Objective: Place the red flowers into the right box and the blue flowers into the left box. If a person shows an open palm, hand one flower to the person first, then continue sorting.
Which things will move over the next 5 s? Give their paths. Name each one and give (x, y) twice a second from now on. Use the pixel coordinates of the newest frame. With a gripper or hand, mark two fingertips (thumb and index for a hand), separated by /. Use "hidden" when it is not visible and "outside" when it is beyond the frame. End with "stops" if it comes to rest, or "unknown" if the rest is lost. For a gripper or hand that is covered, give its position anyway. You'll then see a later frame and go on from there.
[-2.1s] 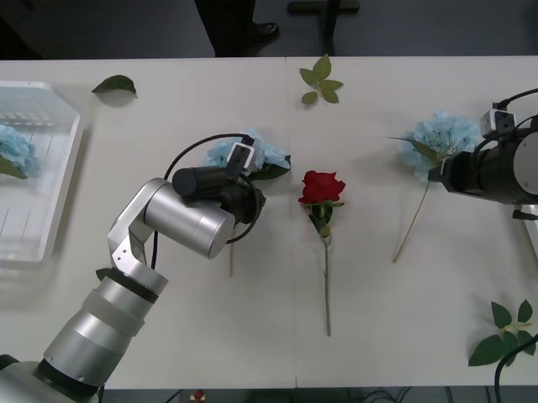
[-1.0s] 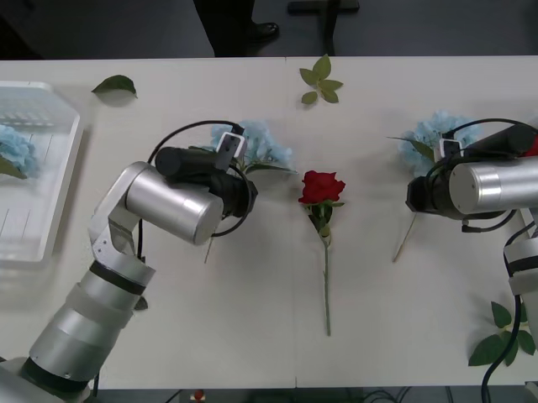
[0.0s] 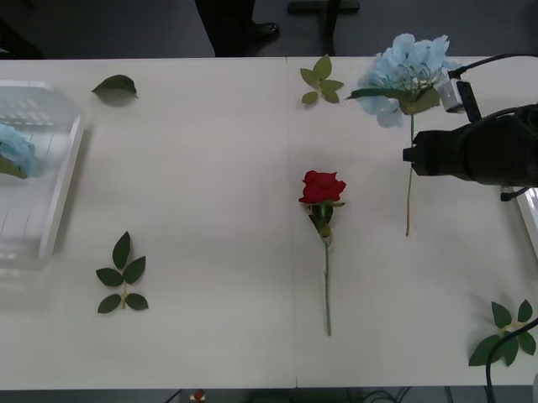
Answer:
blue hydrangea flower: (409, 114) (382, 98) (355, 81) (341, 64) (345, 44) (347, 19) (340, 9) (339, 7) (338, 7) hidden hidden
person's hand: outside outside outside outside (334, 81)/(310, 112) (321, 117)/(307, 145) (321, 79)/(358, 97) (324, 76)/(348, 100) (326, 76)/(336, 105) outside outside
robot's right gripper: (408, 154)/(408, 154) (363, 133)/(364, 133) (330, 128)/(330, 128) (328, 129)/(328, 129) (336, 88)/(336, 88) (339, 21)/(339, 20) (345, 8)/(345, 7) (344, 6)/(345, 5) (321, 26)/outside (346, 117)/(367, 72) (357, 178)/(388, 159)

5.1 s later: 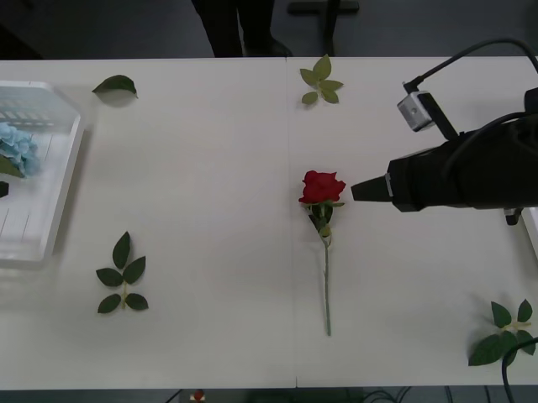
red rose: (324, 235) (324, 235) (324, 235) (324, 235) (329, 233) (355, 222) (486, 171) hidden hidden hidden hidden
robot's left gripper: (4, 187)/outside (100, 179)/(71, 161) (162, 198)/(149, 171) (166, 168)/(162, 133) (179, 157)/(171, 115) (206, 172)/(199, 131) (206, 173)/(199, 132) (204, 173)/(197, 132) stops
robot's right gripper: (355, 192)/(392, 178) (339, 235)/(387, 228) (315, 228)/(361, 223) (305, 234)/(349, 227) (318, 236)/(332, 234) (353, 223)/(354, 223) (485, 173)/(485, 173) outside outside outside outside

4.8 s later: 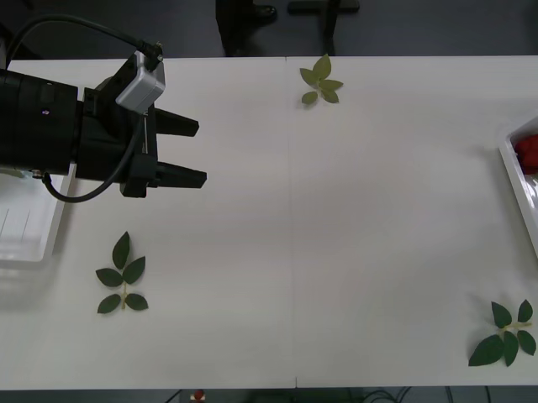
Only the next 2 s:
robot's right gripper: outside outside (470, 155)/(487, 104) (422, 192)/(428, 139) (413, 206)/(413, 150)

